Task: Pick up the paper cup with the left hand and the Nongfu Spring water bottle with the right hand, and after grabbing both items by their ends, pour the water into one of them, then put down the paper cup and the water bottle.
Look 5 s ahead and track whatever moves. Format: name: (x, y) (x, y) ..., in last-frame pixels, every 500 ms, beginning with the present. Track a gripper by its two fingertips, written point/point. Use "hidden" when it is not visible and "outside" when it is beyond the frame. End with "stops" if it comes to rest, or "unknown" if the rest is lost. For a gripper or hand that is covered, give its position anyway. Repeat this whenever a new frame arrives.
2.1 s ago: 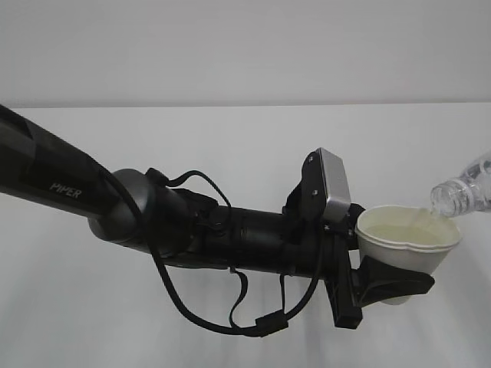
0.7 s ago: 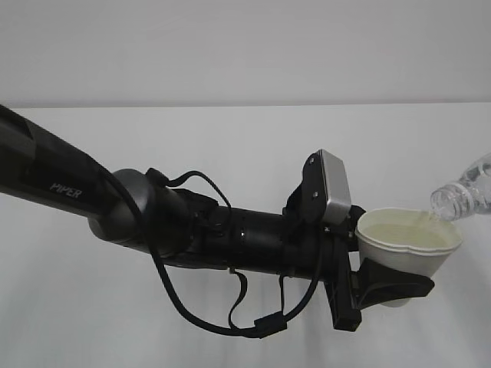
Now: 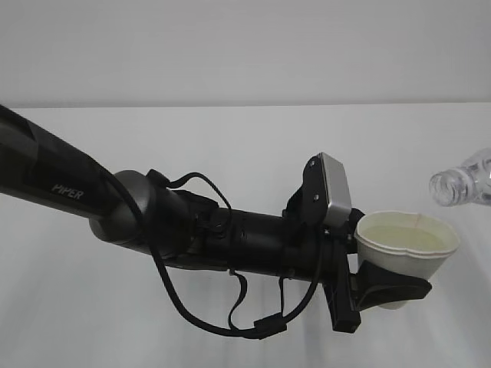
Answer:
white paper cup: (405, 256) (404, 253) (403, 249) (402, 247) (396, 239) (388, 231) (371, 216) (347, 198) (321, 179) (297, 172) (249, 160)
clear water bottle with green label: (471, 181) (472, 164) (474, 148) (477, 136) (478, 132) (480, 130) (483, 118) (486, 109) (488, 99) (489, 88) (489, 87)
robot's left gripper: (416, 252)/(429, 286) (415, 248)/(429, 280) (414, 246)/(429, 278) (413, 242)/(429, 273) (413, 241)/(429, 273) (401, 227)/(417, 256) (395, 221)/(411, 248) (358, 190)/(373, 213) (331, 173)/(345, 193) (320, 170)/(333, 189) (280, 158)/(293, 174)

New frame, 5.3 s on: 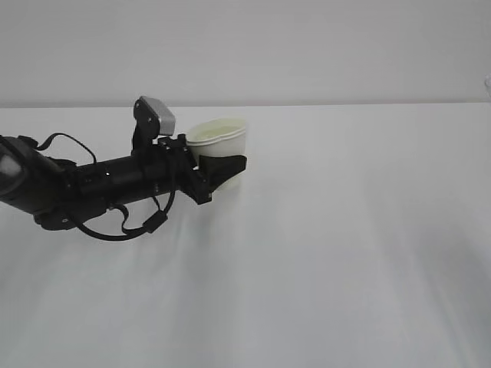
white paper cup: (219, 153) (174, 162) (164, 160) (156, 156) (151, 158) (146, 160) (144, 160) (144, 163) (145, 167) stops
robot's left gripper: (231, 149)/(245, 161) (181, 160)/(197, 169) (171, 157)/(188, 167) (160, 149)/(178, 157) (151, 148)/(170, 154) (149, 158)/(167, 164) (148, 158)/(166, 163) (146, 158)/(165, 163) (148, 165)/(166, 170) (143, 163)/(172, 171) (142, 167)/(172, 176)

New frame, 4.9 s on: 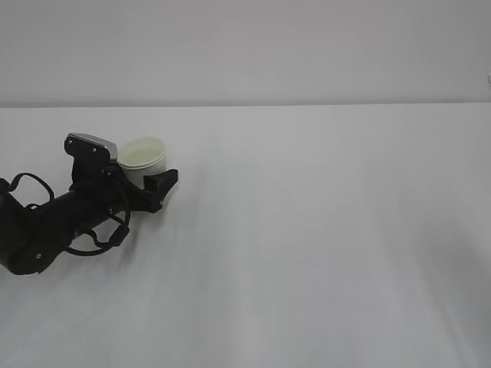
white paper cup: (146, 169) (147, 169) (151, 170) (155, 173) stops
clear water bottle with green label: (489, 80) hidden hidden hidden hidden hidden hidden hidden (488, 148) (480, 156) (470, 153)
robot's left gripper: (145, 165)/(175, 175) (138, 174)/(168, 182) (140, 174)/(168, 183) (130, 154)/(160, 164) (114, 148)/(146, 155) (99, 125)/(132, 132) (77, 112)/(113, 120) (63, 143)/(100, 151) (63, 145)/(99, 153) (63, 145)/(99, 153) (43, 120)/(81, 127)
robot's right gripper: outside outside outside outside outside outside outside outside (487, 201)/outside (466, 194)/outside (432, 188)/(462, 175)

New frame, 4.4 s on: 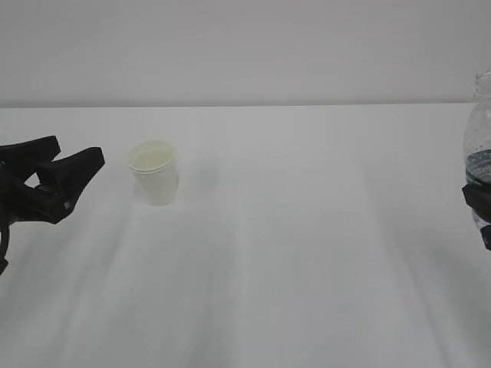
clear water bottle with green label: (482, 157) (472, 154) (463, 150) (450, 153) (434, 161) (429, 173) (421, 192) (412, 182) (410, 177) (407, 173) (406, 175)
robot's left gripper: (63, 145)/(99, 153) (52, 129)/(90, 137) (25, 104)/(65, 110) outside/(31, 98) outside outside outside outside outside stops
robot's right gripper: (470, 193)/outside (437, 190)/(468, 176) (429, 174)/(460, 163) (417, 174)/(447, 165) (400, 182)/(428, 177) (396, 190)/(423, 188) (392, 207)/(419, 206) (385, 194)/(411, 192) (383, 185)/(409, 180) stops

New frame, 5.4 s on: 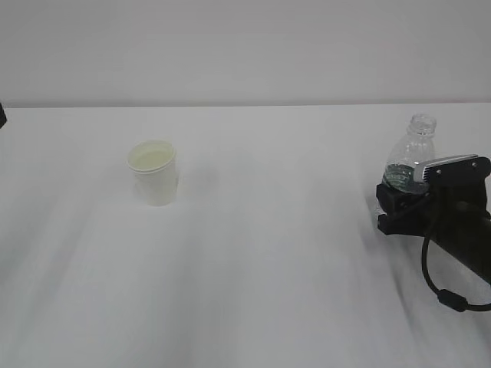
robot's right gripper: (381, 192)/(406, 186) (374, 194)/(407, 186) (372, 195)/(406, 186) (390, 207)/(428, 199) (423, 216)/(466, 208) (453, 209)/outside (465, 196)/outside (455, 162)/outside (457, 96)/outside outside outside

